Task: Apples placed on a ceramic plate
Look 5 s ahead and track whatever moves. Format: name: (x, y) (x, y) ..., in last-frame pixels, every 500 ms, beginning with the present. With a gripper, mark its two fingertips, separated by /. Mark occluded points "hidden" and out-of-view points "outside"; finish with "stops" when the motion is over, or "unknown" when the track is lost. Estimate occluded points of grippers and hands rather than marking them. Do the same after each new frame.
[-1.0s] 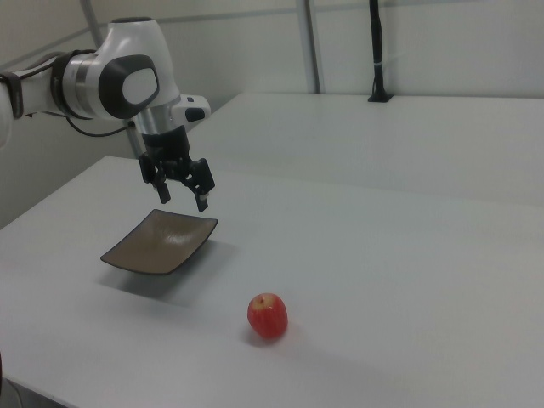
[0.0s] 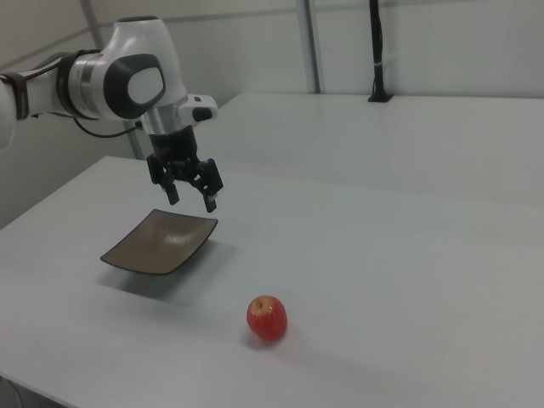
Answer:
red apple: (267, 318) (267, 318) (267, 318) (267, 318) (267, 318) (268, 318) (271, 318) (274, 311) (262, 287) (221, 252) (189, 228)
gripper: (212, 210)/(178, 204) (238, 220)/(203, 213) (266, 239)/(228, 233) (288, 266)/(250, 260) (297, 293)/(259, 287) (292, 309)/(253, 303) (285, 320)/(248, 315) (283, 319)/(256, 316) (273, 284)/(247, 283) (228, 239)/(206, 237) (186, 234)/(165, 231)

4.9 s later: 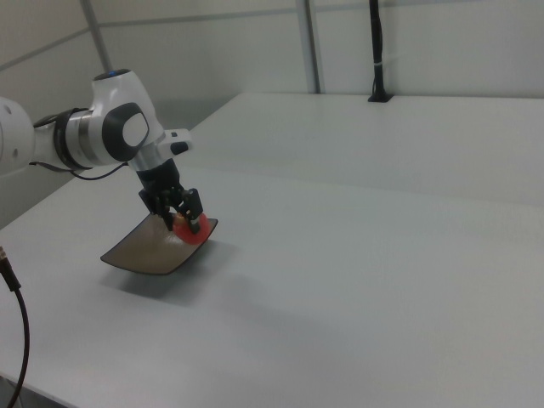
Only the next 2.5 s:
red apple: (191, 227) (183, 232) (175, 237) (167, 242) stops
gripper: (195, 231)/(174, 229) (173, 242)/(152, 239) (177, 239)/(148, 236) (191, 228)/(163, 224) (214, 217)/(182, 215) (223, 207)/(191, 196)

